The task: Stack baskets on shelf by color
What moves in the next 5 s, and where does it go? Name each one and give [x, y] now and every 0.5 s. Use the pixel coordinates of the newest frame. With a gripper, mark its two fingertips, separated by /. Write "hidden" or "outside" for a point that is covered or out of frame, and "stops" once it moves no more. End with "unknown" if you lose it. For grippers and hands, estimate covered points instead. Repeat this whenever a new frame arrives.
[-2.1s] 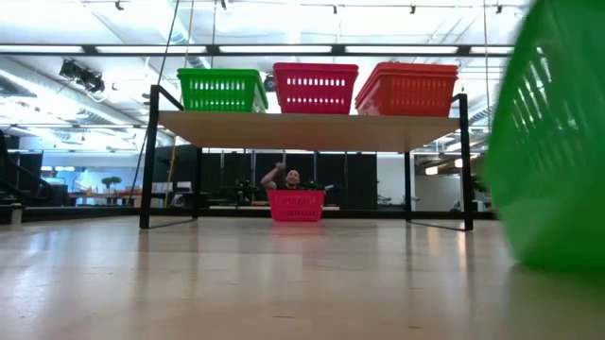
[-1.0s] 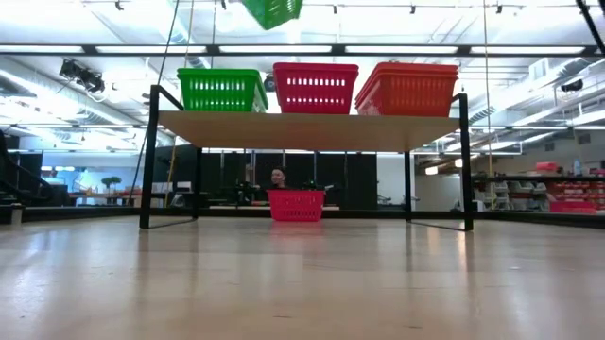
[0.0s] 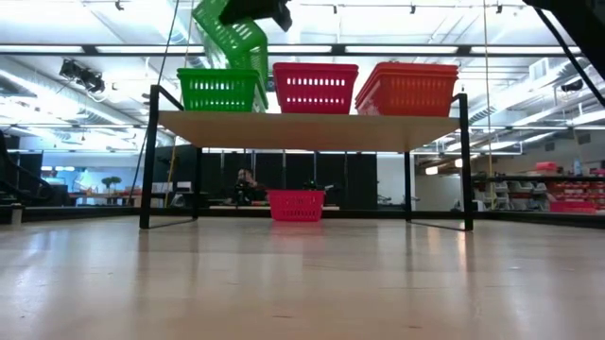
green plastic basket: [232, 42] [228, 55] [226, 62] [226, 63] [225, 61] [223, 60] [229, 79] [223, 82] [217, 80] stops
robot's right gripper: [219, 16]/[220, 17] [228, 27]/[231, 31] [230, 35]/[236, 43] [230, 36]/[230, 36] [228, 35]/[229, 36] [227, 33]/[228, 34] [239, 58]/[240, 59] [218, 48]/[220, 50] [210, 30]/[214, 36] [263, 3]/[272, 17] [334, 1]/[342, 12]

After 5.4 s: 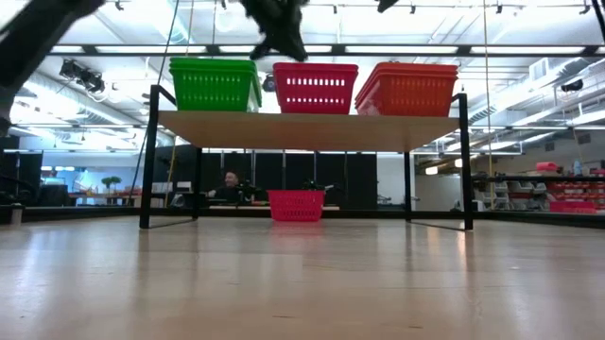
pink plastic basket: [296, 205] [296, 205] [296, 205] [296, 205] [296, 205] [297, 205] [297, 205] [298, 200] [304, 178] [308, 139] [309, 73]
robot's left gripper: [302, 55]/[305, 52] [289, 111]/[291, 107] [286, 154]/[292, 150] [292, 183]/[299, 180] [292, 198]/[297, 196] [295, 190]/[295, 190] [294, 172]/[295, 171] [287, 198]/[291, 198] [292, 187]/[293, 187] [293, 136]/[294, 136] [286, 81]/[286, 81]
robot's right gripper: outside/[378, 4] [380, 56]/[390, 64] [383, 74]/[396, 84] [408, 33]/[421, 46] outside/[446, 10] outside/[443, 11] outside/[442, 12] outside/[444, 9] outside/[443, 10] outside/[441, 13] [431, 0]/[440, 14]

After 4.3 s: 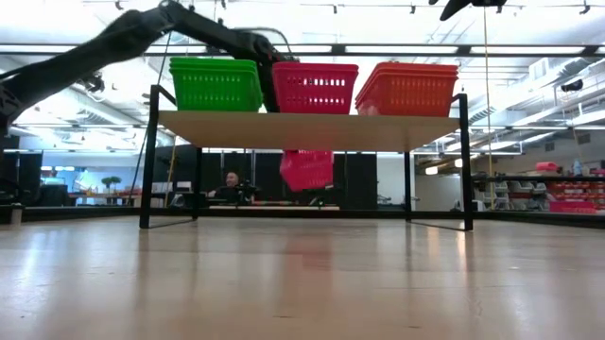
pink plastic basket: [307, 164] [310, 102] [309, 29] [318, 26] [314, 50] [304, 68] [304, 73] [306, 79] stops
robot's left gripper: [296, 152]/[297, 152] [289, 107]/[291, 107] [282, 36]/[282, 35] [279, 31]/[279, 30] [287, 64]/[287, 63] [284, 67]/[284, 66] [285, 65]/[285, 63] [286, 46]/[290, 41] outside outside [201, 9]/[201, 8]
robot's right gripper: outside/[442, 11] [431, 0]/[440, 14] [432, 0]/[439, 14] outside/[441, 11] outside/[441, 4] outside/[442, 2] outside/[441, 3] outside/[441, 11] outside outside outside

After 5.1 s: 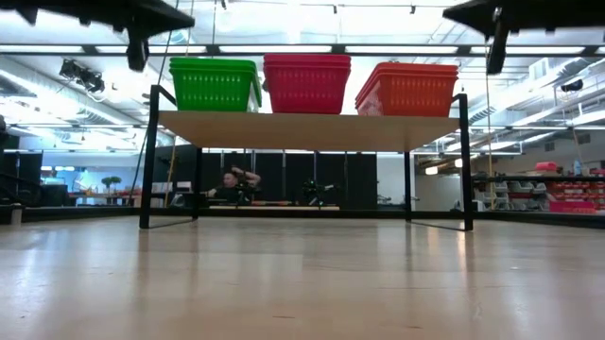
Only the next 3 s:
robot's left gripper: [196, 20]/[196, 20] [189, 55]/[189, 55] [184, 72]/[184, 71] stops
robot's right gripper: [443, 1]/[443, 1] [447, 50]/[447, 50] [450, 53]/[449, 54] stops

